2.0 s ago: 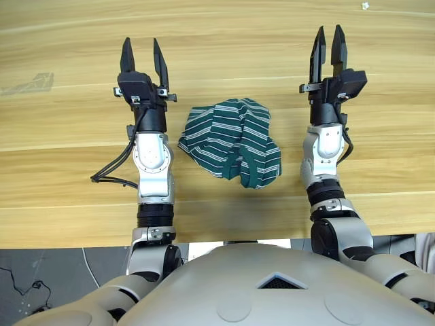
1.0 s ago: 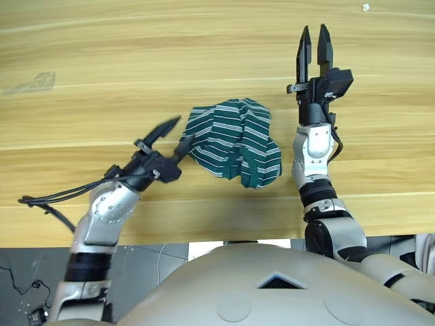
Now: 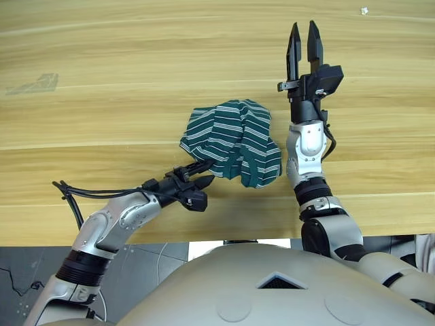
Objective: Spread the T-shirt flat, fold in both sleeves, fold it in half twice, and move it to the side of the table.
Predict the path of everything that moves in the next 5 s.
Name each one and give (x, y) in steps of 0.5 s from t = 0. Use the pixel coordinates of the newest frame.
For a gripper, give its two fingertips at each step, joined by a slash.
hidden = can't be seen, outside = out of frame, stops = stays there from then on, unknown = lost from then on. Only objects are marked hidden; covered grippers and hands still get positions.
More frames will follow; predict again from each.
green striped T-shirt: (232, 141) (232, 141) (232, 141) (235, 141) (238, 141) (239, 141) (239, 140) (239, 140) (238, 138) (241, 105) (252, 97)
left gripper: (213, 162)/(215, 176) (217, 163)/(217, 173) (221, 164)/(220, 170) (221, 152)/(219, 159) (221, 140)/(219, 148) (223, 130)/(220, 139) (228, 124)/(224, 134) (232, 117)/(228, 129) (225, 111)/(221, 124) (210, 107)/(208, 120) outside
right gripper: (296, 22)/(312, 20) (295, 20)/(311, 19) (294, 19)/(310, 18) (284, 86)/(298, 79) (274, 153)/(285, 139) (267, 191)/(276, 175) (264, 188)/(273, 172) (261, 184)/(269, 169) (262, 177)/(267, 167) (266, 170)/(268, 166) outside

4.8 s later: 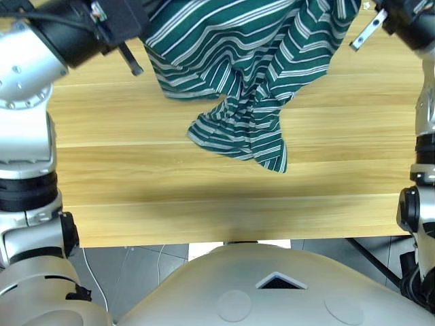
green striped T-shirt: (248, 58) (258, 156) (258, 71) (257, 11) (256, 57) (251, 115) (248, 151) (248, 151) (247, 150) (245, 150) (239, 150)
left gripper: outside (223, 179)/(221, 187) outside outside (213, 73)/(213, 81) (211, 163)/(209, 168) (210, 210)/(205, 228) (201, 134)/(202, 171) (201, 67)/(213, 102) (209, 63)/(221, 95) (187, 48)/(203, 82)
right gripper: outside (319, 160)/(315, 149) outside outside (300, 49)/(300, 41) (291, 153)/(291, 146) (290, 224)/(289, 212) (306, 205)/(302, 187) (308, 166)/(307, 151) (302, 153)/(301, 139) (305, 132)/(305, 116)

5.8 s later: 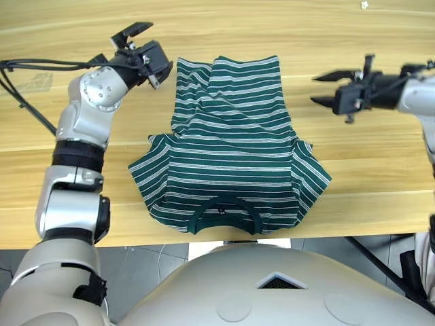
green striped T-shirt: (230, 151) (232, 147) (235, 144) (237, 141) (237, 141) (237, 141) (237, 141) (237, 141) (238, 141) (243, 139) (243, 138)
left gripper: (153, 24)/(173, 62) (162, 28)/(179, 64) (172, 33)/(186, 66) (179, 37)/(192, 68) outside (85, 146)/(123, 144) (115, 158)/(138, 156) (145, 170)/(152, 169) (151, 159)/(156, 158) (210, 167)/(214, 168) (231, 178)/(238, 185)
right gripper: (310, 98)/(312, 79) (299, 85)/(302, 66) (287, 71)/(292, 52) (277, 54)/(284, 36) (293, 24)/(307, 10) (370, 1)/(394, 1) (372, 7)/(395, 5) (373, 12)/(396, 10) (362, 17)/(385, 14) (351, 24)/(373, 20) (349, 22)/(371, 18)

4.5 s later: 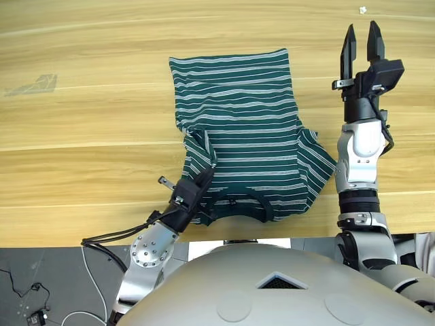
left gripper: (210, 167)/(214, 168) (231, 178)/(238, 185) (150, 127)/(162, 132) (115, 108)/(128, 110) (127, 118)/(139, 119) (140, 121)/(152, 123) (150, 122)/(161, 124) (160, 125)/(171, 127) (167, 146)/(174, 153) (176, 182)/(176, 194) (190, 195)/(189, 203)
right gripper: (351, 24)/(373, 20) (349, 22)/(371, 18) (349, 95)/(363, 91) (338, 148)/(349, 143) (325, 169)/(335, 165) (312, 168)/(317, 164) (278, 172)/(282, 167) (264, 177)/(271, 166) (282, 179)/(291, 156) (307, 192)/(309, 171) (297, 206)/(294, 192)

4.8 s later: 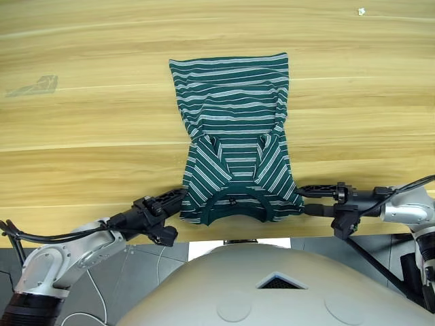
green striped T-shirt: (235, 136) (235, 136) (232, 135) (238, 161) (240, 153) (239, 142) (239, 132) (245, 130) (256, 134) (266, 138) (257, 146)
left gripper: (187, 190)/(186, 201) (194, 201)/(194, 206) (179, 197)/(178, 202) (171, 219)/(169, 226) (158, 185)/(156, 192) (152, 128)/(158, 137) (149, 70)/(164, 80) (145, 51)/(166, 62) (140, 59)/(165, 70) (135, 67)/(164, 78) (149, 77)/(179, 90)
right gripper: (299, 209)/(294, 191) (294, 201)/(292, 194) (298, 198)/(296, 192) (320, 212)/(313, 202) (327, 180)/(324, 168) (320, 139)/(323, 128) (310, 100)/(318, 89) (307, 101)/(315, 89) (310, 130)/(313, 116) (312, 159)/(311, 143) (284, 186)/(283, 169)

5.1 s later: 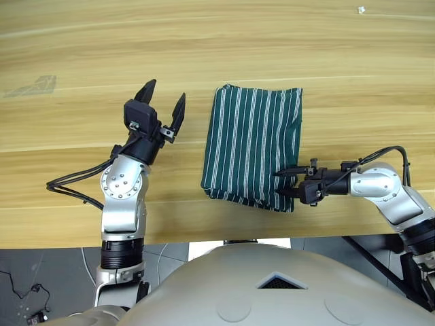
green striped T-shirt: (253, 147) (253, 147) (253, 147) (253, 147) (253, 147) (252, 149) (247, 160) (244, 169) (242, 144) (243, 136) (243, 136)
left gripper: (155, 79)/(184, 93) (151, 86)/(179, 107) (192, 160)/(191, 178) (208, 166)/(206, 183) (208, 185)/(206, 189) (208, 189)/(207, 193) (199, 202)/(198, 206) (191, 199)/(190, 202) (191, 137)/(190, 141) (144, 40)/(156, 49) (117, 56)/(130, 58)
right gripper: (275, 191)/(273, 175) (266, 161)/(273, 141) (301, 205)/(300, 192) (288, 203)/(286, 191) (286, 201)/(284, 197) (287, 199)/(286, 195) (310, 196)/(309, 190) (312, 177)/(311, 171) (293, 122)/(293, 115) (299, 85)/(307, 75) (242, 121)/(245, 109)

